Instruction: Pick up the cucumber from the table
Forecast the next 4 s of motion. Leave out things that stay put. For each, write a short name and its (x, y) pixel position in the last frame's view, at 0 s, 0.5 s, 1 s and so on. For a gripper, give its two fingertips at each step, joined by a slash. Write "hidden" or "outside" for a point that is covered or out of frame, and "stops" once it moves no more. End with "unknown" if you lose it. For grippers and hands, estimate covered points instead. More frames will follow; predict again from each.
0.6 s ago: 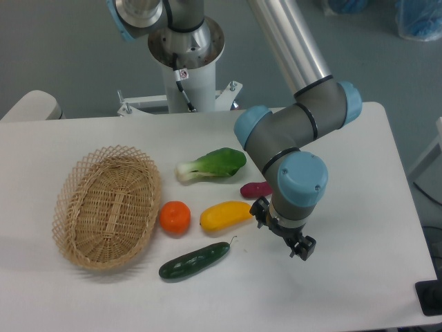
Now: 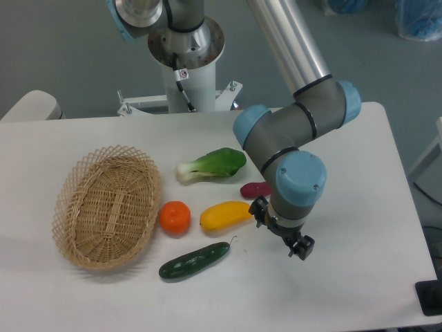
dark green cucumber: (195, 261) (195, 261) (195, 261) (195, 261) (194, 261) (202, 263) (219, 261) (238, 258) (256, 255)
gripper: (293, 252)/(263, 225) (267, 252)/(238, 225) (226, 251)/(199, 224) (213, 266)/(188, 239) (204, 268)/(186, 249) (209, 265)/(200, 256) (232, 263)/(222, 255) (263, 256)/(252, 247) (266, 256)/(256, 247)

